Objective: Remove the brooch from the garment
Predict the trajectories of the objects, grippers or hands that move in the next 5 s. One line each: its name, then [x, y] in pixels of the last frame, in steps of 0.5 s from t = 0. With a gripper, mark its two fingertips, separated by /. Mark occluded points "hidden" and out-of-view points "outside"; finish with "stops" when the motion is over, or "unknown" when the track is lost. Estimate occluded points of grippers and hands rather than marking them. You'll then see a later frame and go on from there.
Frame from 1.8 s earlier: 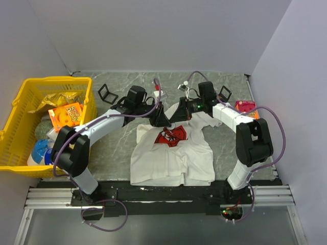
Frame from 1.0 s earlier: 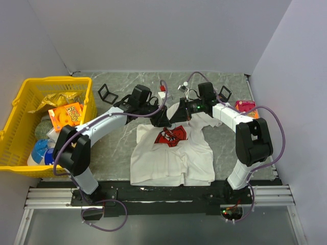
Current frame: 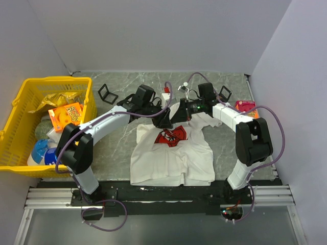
robot's left gripper: [171, 125]/[173, 128] [172, 126]/[174, 132] [166, 115]/[168, 122] [167, 120]/[168, 126] [168, 123]/[169, 128] [170, 125]/[171, 131] stops

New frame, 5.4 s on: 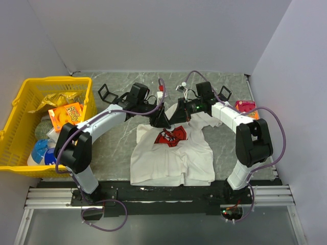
small round brooch: [170, 127] [170, 127] [170, 127] [170, 127] [170, 127] [170, 128] [170, 129] [170, 128] [170, 128] [171, 123] [173, 117]
robot's left gripper: [170, 125]/[171, 128] [171, 126]/[172, 128] [171, 126]/[171, 127] [170, 125]/[171, 127] [170, 125]/[170, 127] [170, 127]/[171, 129] [171, 128]/[171, 130] [173, 130]/[173, 133] [172, 128]/[173, 133] [169, 123]/[170, 129] [170, 115]/[169, 121]
robot's right gripper: [168, 123]/[168, 123] [168, 123]/[168, 123] [168, 122]/[168, 122] [168, 122]/[168, 122] [167, 123]/[167, 123] [167, 124]/[167, 124] [168, 125]/[168, 125] [167, 124]/[167, 124] [167, 123]/[167, 123] [167, 123]/[167, 123] [171, 113]/[171, 113]

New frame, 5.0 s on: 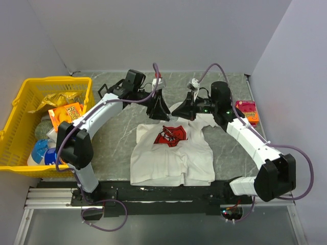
small round brooch: [173, 117] [178, 114] [178, 115] [180, 115] [182, 113] stops
robot's left gripper: [170, 113]/[170, 120] [179, 112]/[177, 119] [179, 116]/[177, 121] [180, 116]/[179, 120] [181, 114]/[180, 117] [182, 112]/[181, 115] [183, 113]/[182, 115] [183, 112]/[183, 114] stops
robot's right gripper: [172, 113]/[172, 113] [176, 110]/[176, 110] [176, 111]/[176, 111] [178, 109]/[178, 109] [183, 106]/[183, 106] stops

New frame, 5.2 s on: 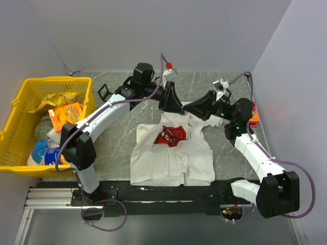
small round brooch: [183, 111] [184, 111] [184, 111] [177, 120] [176, 124] [176, 126] stops
robot's left gripper: [184, 110]/[184, 112] [184, 111]/[184, 111] [184, 111]/[184, 111] [178, 121]/[178, 121] [177, 125]/[177, 126] [177, 126]/[177, 127] [178, 125]/[178, 126] [177, 126]/[177, 127] stops
robot's right gripper: [183, 106]/[183, 106] [184, 106]/[184, 106] [183, 108]/[184, 106] [185, 110]/[185, 109] [178, 124]/[178, 123] [177, 124]/[177, 124] [177, 125]/[177, 125] [177, 124]/[177, 124] [180, 124]/[180, 121] stops

